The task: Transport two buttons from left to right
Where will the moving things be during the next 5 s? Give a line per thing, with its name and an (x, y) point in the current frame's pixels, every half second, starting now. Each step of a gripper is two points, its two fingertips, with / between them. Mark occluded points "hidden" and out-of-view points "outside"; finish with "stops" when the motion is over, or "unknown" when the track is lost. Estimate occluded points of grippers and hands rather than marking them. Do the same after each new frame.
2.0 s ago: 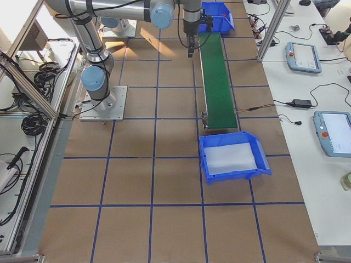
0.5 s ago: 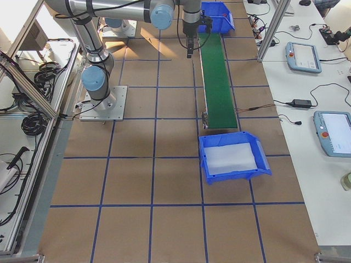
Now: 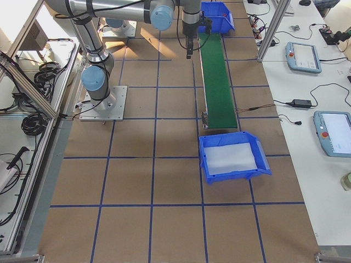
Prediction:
yellow-capped push button: hidden hidden hidden hidden hidden (210, 11) (211, 7) (211, 8) (209, 14) (208, 19) (209, 28)
robot's left gripper: (199, 0)/(211, 2) (203, 9)/(215, 8) (205, 18)/(216, 15) (204, 24)/(214, 22) (206, 25)/(212, 23) (207, 18)/(212, 17) (210, 8)/(216, 7) (208, 12)/(214, 13) (206, 17)/(209, 20) (205, 21)/(206, 25) (208, 31)/(208, 34)

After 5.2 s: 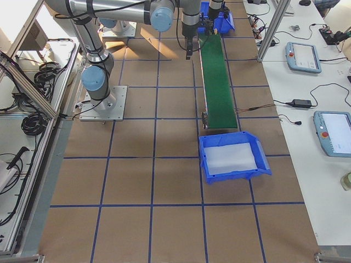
yellow-capped push button: (210, 32) (210, 34) (209, 36) (208, 38) (208, 39) (209, 40) (209, 42) (209, 43) (209, 45) stops
robot's left gripper: (208, 32)/(208, 36) (206, 35)/(206, 39) (207, 31)/(207, 38) (208, 17)/(210, 24) (209, 5)/(218, 9) (211, 2)/(222, 4) (212, 5)/(224, 5) (216, 9)/(227, 7) (218, 13)/(228, 12) (217, 16)/(228, 15) (216, 18)/(227, 17)

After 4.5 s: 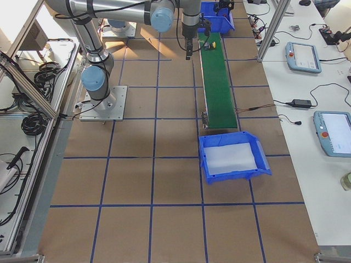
yellow-capped push button: (210, 46) (210, 47) (210, 48) (210, 49) (210, 50) (211, 52) (211, 53) (211, 54) (211, 55) (211, 57) (212, 58)
red-capped push button: hidden hidden hidden hidden hidden (220, 5) (217, 11) (213, 20) (210, 23) (207, 27) (206, 32)
robot's left gripper: (217, 16)/(228, 15) (216, 18)/(227, 17) (215, 20)/(225, 19) (215, 21)/(223, 21) (217, 19)/(222, 19) (216, 10)/(221, 9) (213, 13)/(219, 13) (210, 22)/(215, 23) (208, 27)/(211, 29) (209, 30)/(209, 33) (210, 31)/(208, 34)

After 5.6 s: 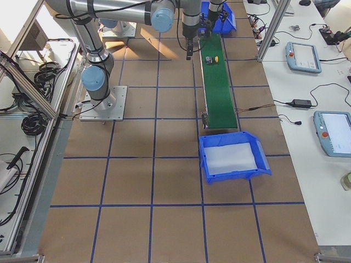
yellow-capped push button: (212, 60) (212, 61) (212, 63) (212, 64) (212, 66) (213, 67) (213, 69) (213, 70) (213, 71) stops
red-capped push button: (206, 34) (206, 36) (206, 37) (206, 39) (206, 40) (207, 42) (207, 43) (207, 44) (207, 45) stops
robot's left gripper: (210, 35)/(208, 37) (211, 35)/(210, 38) (212, 31)/(208, 37) (207, 16)/(206, 23) outside/(190, 7) outside/(181, 1) outside outside/(180, 0) outside outside outside

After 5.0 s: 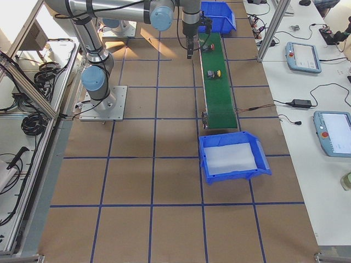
yellow-capped push button: (214, 74) (214, 76) (214, 77) (215, 79) (215, 81) (215, 82) (216, 84) (216, 86) (217, 87) (217, 88) (218, 95)
robot's right gripper: (189, 47)/(190, 58) (188, 47)/(189, 58) (194, 53)/(195, 64) (206, 72)/(208, 84) (209, 80)/(211, 92) (211, 82)/(212, 94) (214, 81)/(216, 93) (215, 80)/(217, 92) (214, 82)/(216, 93) (213, 86)/(214, 92) (215, 91)/(217, 95)

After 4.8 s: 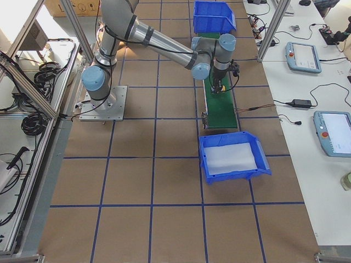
yellow-capped push button: (218, 89) (219, 102) (220, 116) (224, 130) (230, 144) (229, 150) stops
robot's right gripper: (214, 87)/(215, 92) (215, 95)/(216, 101) (214, 110)/(216, 117) (217, 131)/(219, 138) (228, 145)/(231, 153) (229, 147)/(231, 156) (227, 135)/(231, 152) (216, 104)/(217, 119) (215, 76)/(216, 89) (218, 80)/(220, 92) (215, 82)/(217, 94)

